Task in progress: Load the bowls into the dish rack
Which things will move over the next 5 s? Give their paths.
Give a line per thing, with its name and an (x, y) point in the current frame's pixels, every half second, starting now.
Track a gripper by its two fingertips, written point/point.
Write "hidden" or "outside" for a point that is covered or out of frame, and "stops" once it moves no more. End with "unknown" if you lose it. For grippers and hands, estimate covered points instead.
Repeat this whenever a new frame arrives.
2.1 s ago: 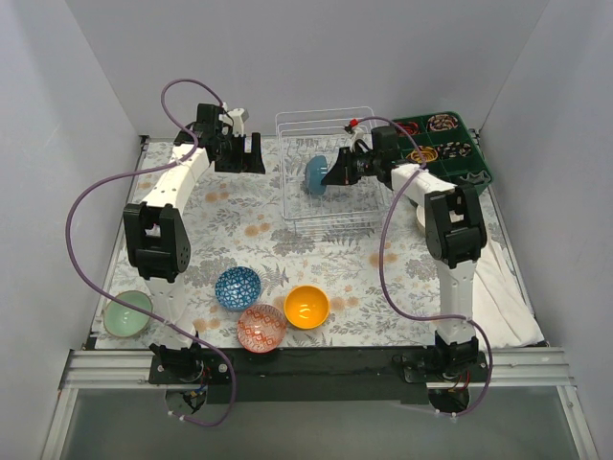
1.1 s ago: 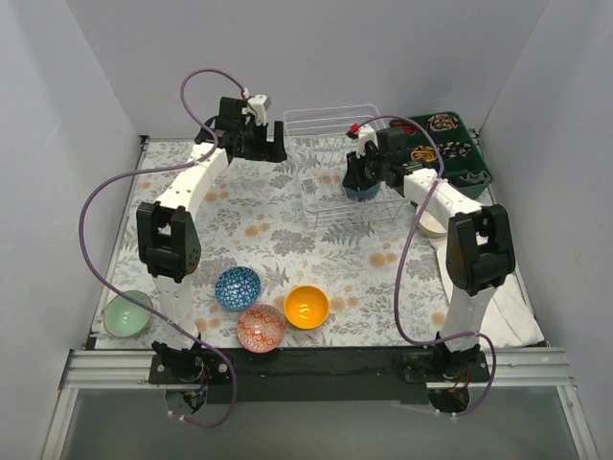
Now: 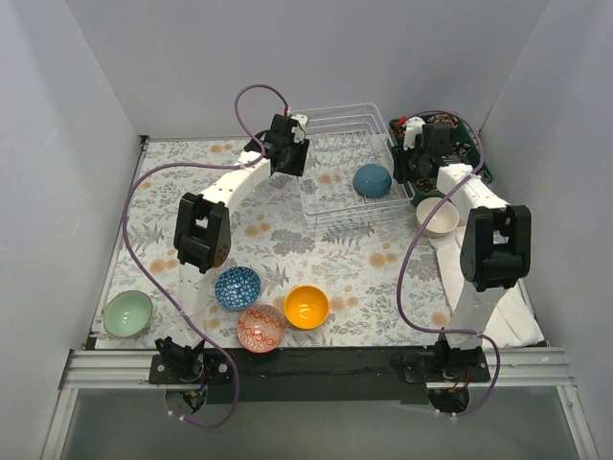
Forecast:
teal bowl: (373, 180) (367, 191) (369, 192) (367, 198) (365, 205) stops
white wire dish rack: (349, 168) (342, 171) (343, 171) (340, 176) (338, 182) stops
robot's left gripper: (290, 168)/(301, 171) (289, 169)/(291, 169) (289, 169)/(292, 170) (282, 178)/(286, 178) (273, 167)/(297, 173) (237, 144)/(272, 152) (169, 199)/(209, 205) (148, 215)/(190, 216) (140, 217)/(182, 215) (144, 214)/(185, 213) (150, 205)/(191, 205)
robot's right gripper: (395, 175)/(408, 171) (394, 176)/(396, 175) (394, 175)/(394, 175) (390, 184)/(390, 184) (383, 182)/(392, 178) (376, 191)/(387, 177) (333, 320)/(325, 301) (326, 331)/(316, 317) (321, 335)/(312, 321) (318, 330)/(313, 324) (323, 327)/(321, 325)

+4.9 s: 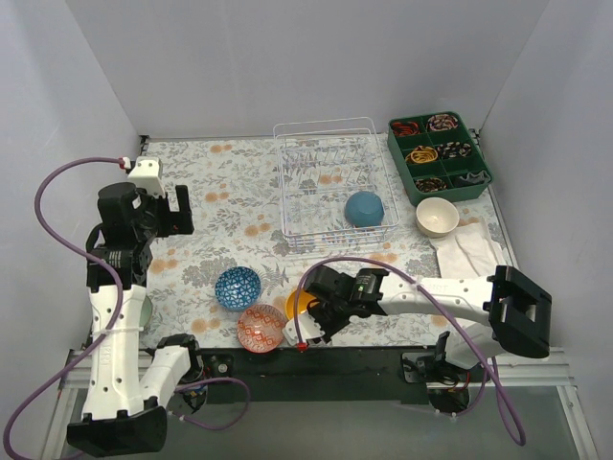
yellow bowl: (308, 306) (311, 289) (320, 196) (334, 195) (329, 197) (334, 204) (336, 204) (342, 192) (324, 193) (327, 194) hidden
robot's left gripper: (150, 210)/(190, 210) (156, 183)/(194, 187) (235, 135)/(237, 136) (285, 160)/(286, 162) (303, 197)/(304, 198) (314, 210)/(315, 212) (320, 212)/(321, 213) (328, 209)/(329, 210) (326, 202)/(327, 204) (262, 152)/(287, 167) (243, 176)/(272, 186)
robot's right gripper: (321, 329)/(319, 325) (321, 309)/(321, 309) (323, 209)/(323, 209) (335, 195)/(335, 195) (331, 196)/(331, 196) (334, 202)/(334, 202) (337, 201)/(337, 201) (354, 197)/(359, 194) (366, 205)/(372, 200) (351, 184)/(357, 175) (319, 213)/(321, 198)

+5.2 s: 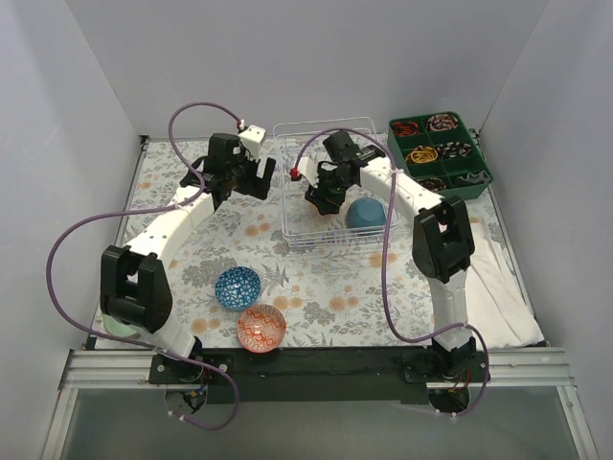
teal bowl: (366, 215) (366, 215) (366, 215) (366, 215) (366, 214) (368, 213) (369, 213) (370, 213) (373, 210) (375, 208) (377, 207)
yellow bowl: hidden hidden (351, 178) (346, 192) (338, 213) (340, 213) (339, 210) (340, 211) (343, 209) (354, 204) (367, 203)
robot's left gripper: (241, 176)/(270, 187) (240, 177)/(269, 188) (246, 170)/(273, 180) (274, 176)/(276, 176) (301, 190)/(303, 191) (300, 191)/(302, 192) (310, 209)/(311, 210) (322, 213)/(323, 214) (328, 214)/(329, 215) (335, 207)/(336, 209) (352, 208)/(353, 209)
robot's right gripper: (320, 214)/(323, 200) (322, 211)/(323, 209) (333, 187)/(333, 187) (335, 190)/(335, 190) (337, 212)/(337, 212) (336, 207)/(336, 207) (336, 202)/(336, 202) (337, 204)/(337, 204) (340, 204)/(342, 205) (352, 196)/(360, 196) (386, 195)/(397, 195)

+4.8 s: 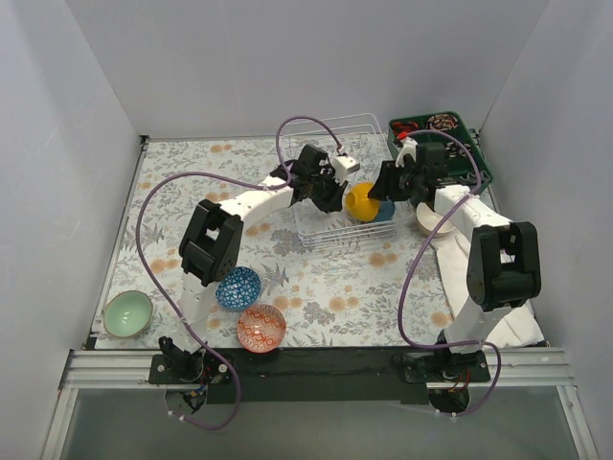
teal bowl: (376, 207) (378, 206) (378, 206) (376, 206) (371, 208) (367, 209) stops
robot's left gripper: (342, 209)/(343, 210) (352, 205)/(353, 206) (322, 202)/(323, 204) (302, 215)/(303, 216) (297, 216)/(298, 217) (296, 216)/(297, 217) (298, 193)/(308, 203) (266, 158)/(291, 178) (176, 213)/(210, 220) (160, 244)/(197, 245) (151, 247)/(189, 245)
robot's right gripper: (369, 194)/(380, 193) (392, 193)/(399, 192) (373, 189)/(373, 189) (365, 194)/(365, 194) (370, 195)/(370, 195) (375, 197)/(376, 197) (378, 189)/(381, 187) (371, 184)/(382, 174) (308, 276)/(305, 255) (288, 344)/(275, 327) (277, 352)/(267, 341)

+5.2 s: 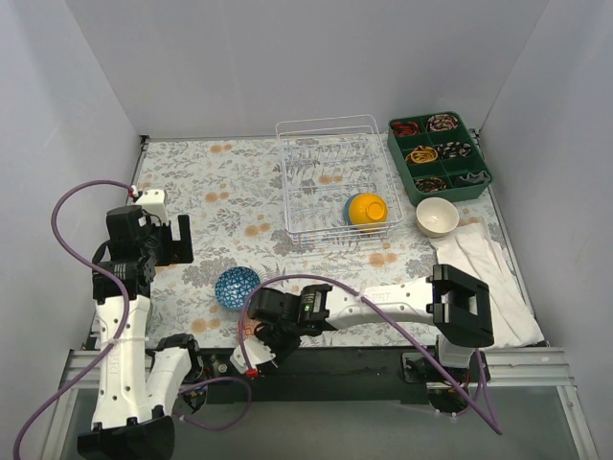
bowl with red patterned inside and blue zigzag outside: (262, 328) (266, 324) (283, 268) (307, 181) (316, 182) (308, 184) (307, 187) (307, 187) (309, 187) (318, 195) (328, 199)
robot's left gripper: (152, 246)/(190, 245) (156, 243)/(193, 242) (169, 200)/(201, 203) (236, 159)/(253, 166) (265, 159)/(266, 159) (285, 159)/(287, 160) (295, 168)/(296, 170) (297, 171)/(298, 172) (297, 172)/(299, 173) (298, 176)/(299, 178) (296, 181)/(297, 182)
robot's right gripper: (276, 353)/(268, 344) (276, 345)/(276, 345) (287, 271)/(287, 271) (308, 182)/(308, 182) (319, 177)/(319, 177) (312, 177)/(312, 177) (307, 180)/(307, 180) (307, 183)/(307, 183) (318, 183)/(322, 185) (330, 178)/(339, 178) (330, 184)/(338, 181)

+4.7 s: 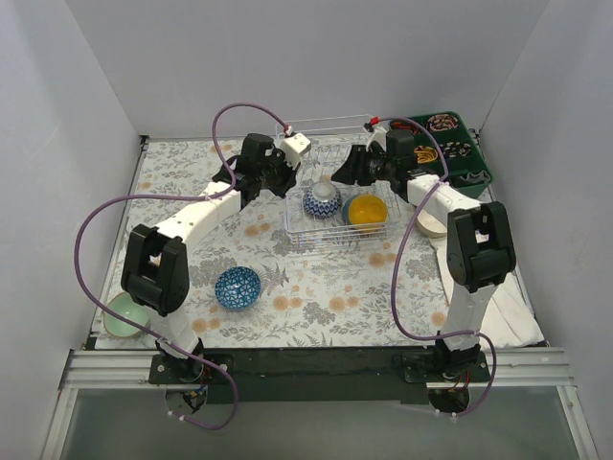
bowl with blue patterned inside and red-white outside: (238, 287) (238, 287) (238, 287) (238, 287) (238, 287) (238, 287) (238, 287) (239, 286) (240, 285) (259, 266) (325, 201)
robot's left gripper: (296, 182)/(297, 184) (293, 179)/(295, 181) (227, 177)/(247, 196) (234, 254)/(241, 280) (215, 249)/(232, 273) (161, 228)/(195, 222) (146, 229)/(177, 215) (138, 226)/(171, 212) (137, 226)/(171, 213) (149, 206)/(177, 197) (247, 162)/(249, 163)
robot's right gripper: (332, 177)/(341, 177) (330, 187)/(338, 183) (342, 182)/(350, 173) (368, 203)/(376, 191) (380, 206)/(386, 187) (300, 272)/(294, 252) (251, 298)/(243, 281) (247, 317)/(238, 303) (247, 310)/(245, 307) (258, 272)/(258, 272) (337, 175)/(337, 175)

